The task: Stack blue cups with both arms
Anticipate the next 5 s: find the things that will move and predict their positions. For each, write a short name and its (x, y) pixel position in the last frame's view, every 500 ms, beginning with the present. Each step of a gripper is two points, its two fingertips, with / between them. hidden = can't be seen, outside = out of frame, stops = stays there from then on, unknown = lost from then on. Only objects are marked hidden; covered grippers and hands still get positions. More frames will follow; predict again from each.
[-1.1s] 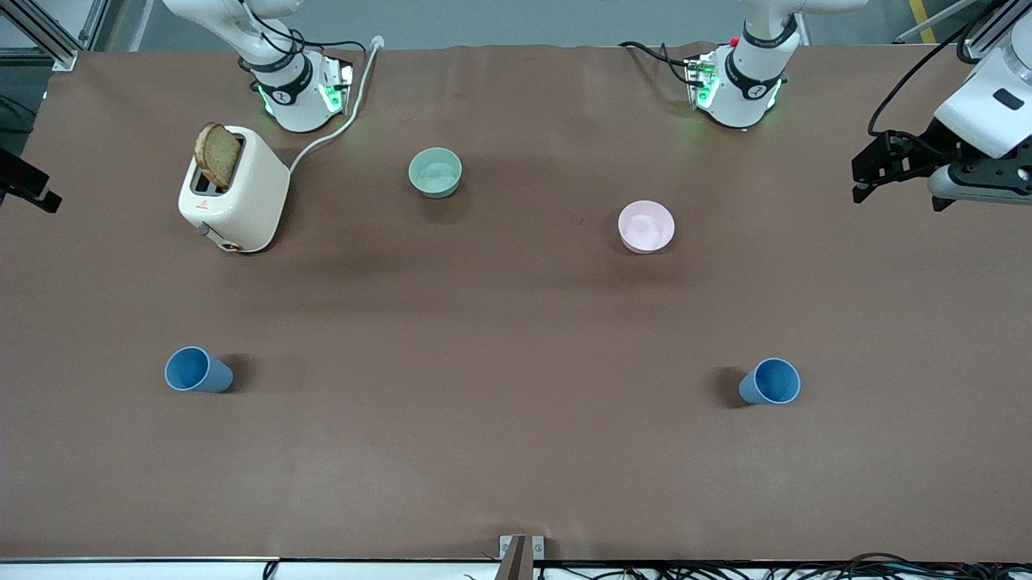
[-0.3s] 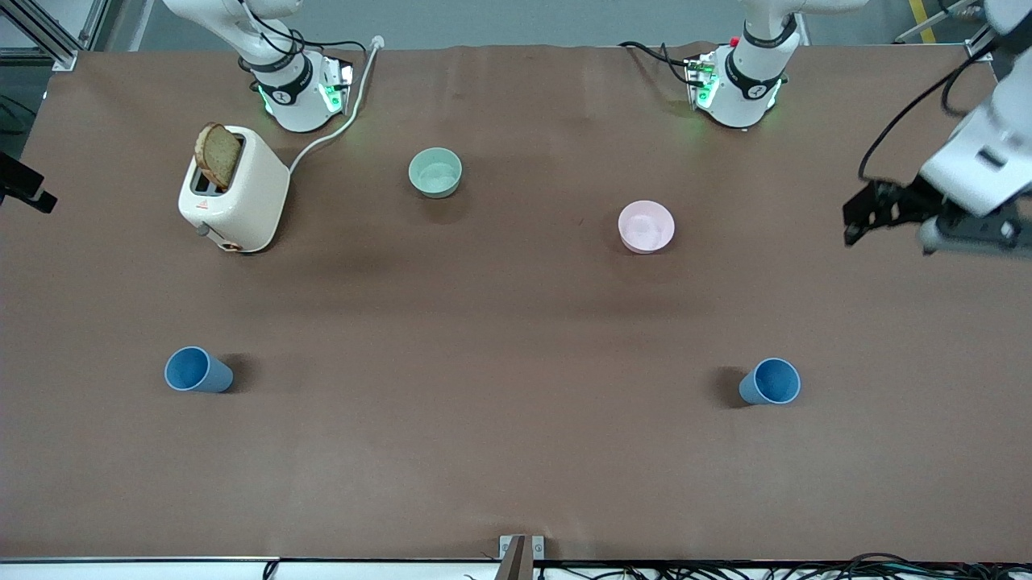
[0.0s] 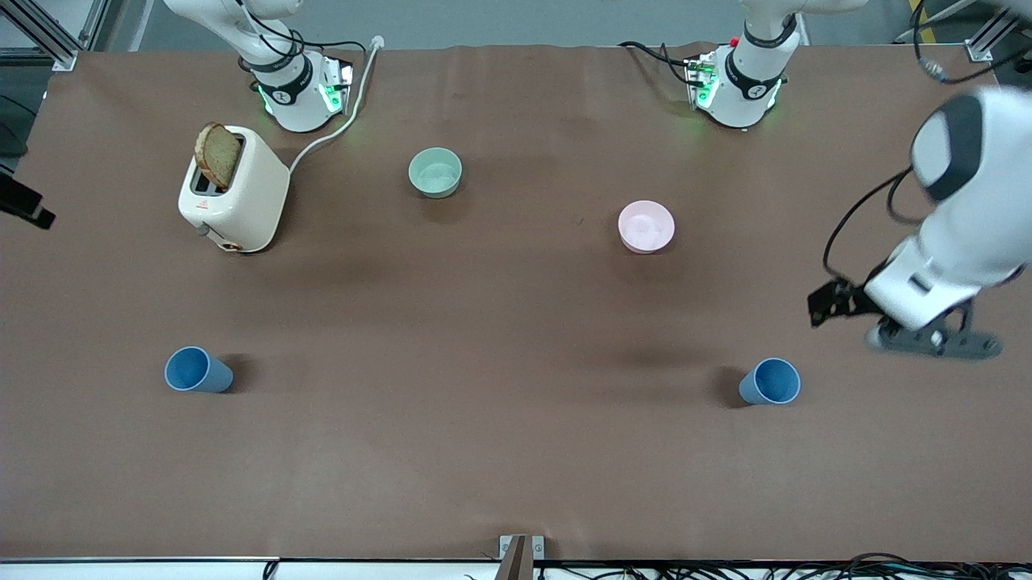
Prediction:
blue cup: (198, 371) (198, 371) (198, 371) (198, 371) (198, 371) (217, 364) (239, 356) (358, 322) (489, 286) (514, 295) (521, 288)
blue cup: (769, 382) (769, 382) (769, 382) (698, 365) (626, 348) (575, 329) (528, 310) stops
robot's left gripper: (816, 321)/(878, 328) (781, 383)/(832, 387) (776, 381)/(812, 383) (777, 382)/(779, 382) (657, 355)/(659, 354) (535, 296)/(537, 296) (532, 308)/(539, 306) (553, 346)/(594, 337) (719, 315)/(781, 305) (831, 232)/(902, 234) (834, 195)/(904, 198)
robot's right gripper: outside/(50, 223) (85, 331)/(140, 335) (133, 356)/(182, 356) (149, 367)/(197, 366) (173, 367)/(198, 366) (178, 370)/(180, 370) (200, 357)/(201, 357) (358, 315)/(360, 316) (475, 277)/(476, 277) (494, 285)/(496, 286) (503, 278)/(504, 279)

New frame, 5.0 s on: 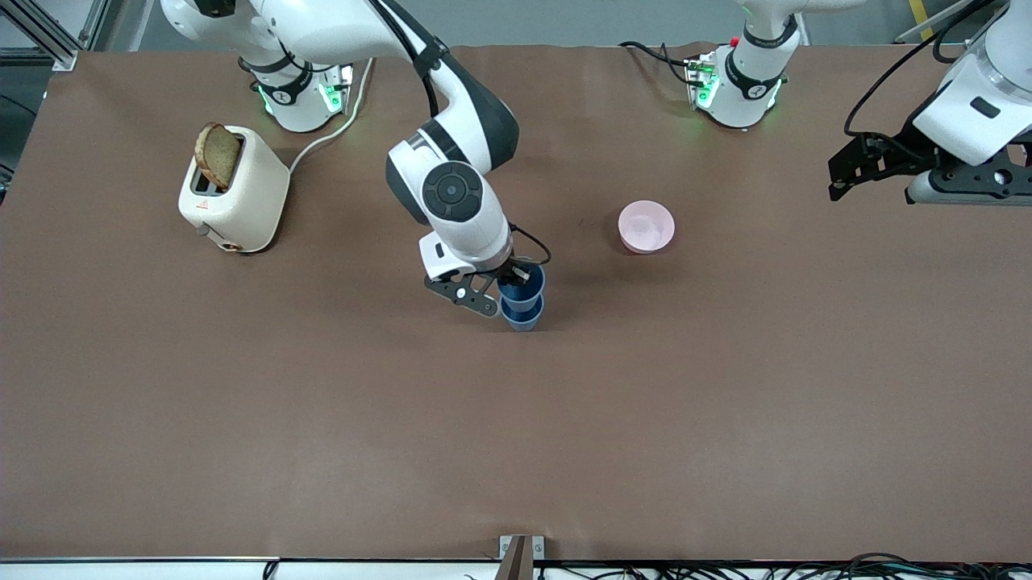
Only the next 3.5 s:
robot's left gripper: (834, 196)/(903, 199) (839, 188)/(910, 193) (843, 189)/(914, 194) (851, 189)/(922, 193) (852, 188)/(924, 192) (855, 178)/(926, 182) (858, 172)/(929, 175) (860, 171)/(932, 175)
robot's right gripper: (502, 279)/(503, 280) (507, 280)/(509, 281) (501, 281)/(515, 287) (450, 291)/(494, 310) (222, 290)/(274, 314) outside/(62, 248) outside/(54, 210) outside/(58, 211)

